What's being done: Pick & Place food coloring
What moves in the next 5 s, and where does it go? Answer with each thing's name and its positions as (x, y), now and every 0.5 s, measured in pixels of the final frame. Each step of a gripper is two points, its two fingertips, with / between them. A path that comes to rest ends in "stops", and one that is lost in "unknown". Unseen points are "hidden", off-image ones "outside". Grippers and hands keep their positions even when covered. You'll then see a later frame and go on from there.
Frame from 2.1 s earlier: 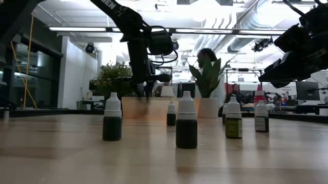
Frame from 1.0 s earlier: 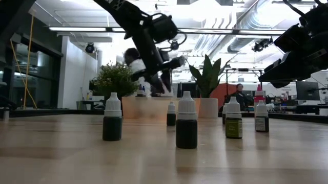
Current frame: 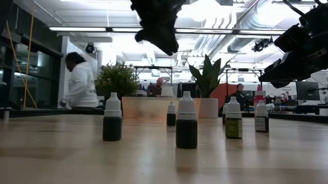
robot's left gripper: (172, 55)/(176, 52) (137, 56)/(140, 53) (131, 83)/(132, 76) (135, 83)/(139, 76) (149, 94)/(154, 91) (165, 102)/(169, 102) (169, 104)/(167, 108) (175, 109)/(172, 112) (173, 110)/(171, 112) (173, 110)/(171, 112) (172, 107)/(172, 108)

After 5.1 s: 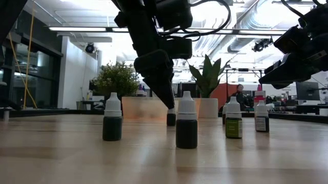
dark food coloring bottle with white cap: (171, 114) (171, 114) (171, 114) (171, 114) (171, 114) (173, 109) (180, 79) (174, 34) (162, 12) (160, 33) (160, 62)
robot's left gripper: (173, 107)/(172, 108) (173, 107)/(172, 108) (173, 107)/(172, 108) (173, 108)/(172, 108) (173, 108)/(173, 108) (172, 105)/(171, 105) (182, 77)/(181, 77) (176, 30)/(175, 29) (162, 4)/(159, 1) (167, 16)/(167, 13) (166, 57)/(168, 56)

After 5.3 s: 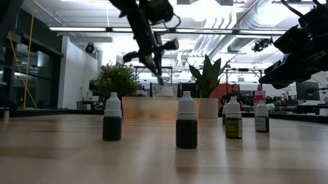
dark food coloring bottle with white cap: (160, 79) (152, 97) (147, 105) (145, 107) (144, 108) (144, 108) (144, 108) (143, 110) stops
robot's left gripper: (158, 75)/(160, 75) (148, 92)/(150, 92) (147, 102)/(149, 102) (145, 105)/(147, 105) (144, 105)/(148, 105) (145, 104)/(149, 104) (145, 104)/(149, 104) (146, 104)/(150, 104) (146, 104)/(152, 104) (151, 95)/(161, 94) (164, 58)/(172, 57)

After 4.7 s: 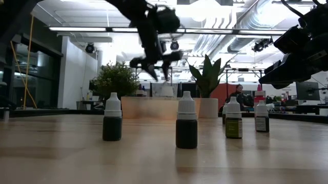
robot's left gripper: (158, 82)/(167, 81) (165, 42)/(173, 41) (135, 20)/(139, 17) (106, 27)/(99, 16) (104, 41)/(91, 29) (112, 52)/(96, 43) (100, 65)/(70, 61) (126, 78)/(97, 78) (131, 100)/(103, 102) (129, 105)/(99, 107) (126, 109)/(101, 111)

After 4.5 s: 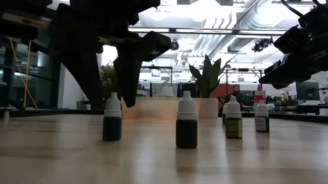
dark green food coloring bottle with white cap: (112, 118) (113, 118) (116, 118) (119, 118) hidden hidden hidden hidden (170, 45) (165, 68) (159, 90)
robot's left gripper: (128, 105)/(99, 107) (127, 109)/(103, 111) (122, 110)/(107, 112) (124, 109)/(119, 109) (119, 60)/(114, 60) outside outside (171, 4)/(172, 1) (168, 43)/(169, 42) (167, 69)/(168, 68) (162, 89)/(164, 89)

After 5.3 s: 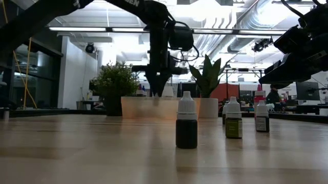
dark green food coloring bottle with white cap: (156, 101) (154, 105) (152, 109) (151, 110) stops
robot's left gripper: (157, 96)/(159, 96) (155, 104)/(157, 104) (153, 105)/(156, 106) (152, 109)/(155, 109) (149, 105)/(157, 106) (146, 88)/(159, 89) (148, 49)/(160, 49) (143, 15)/(146, 6) outside (145, 2)/outside (157, 7)/outside

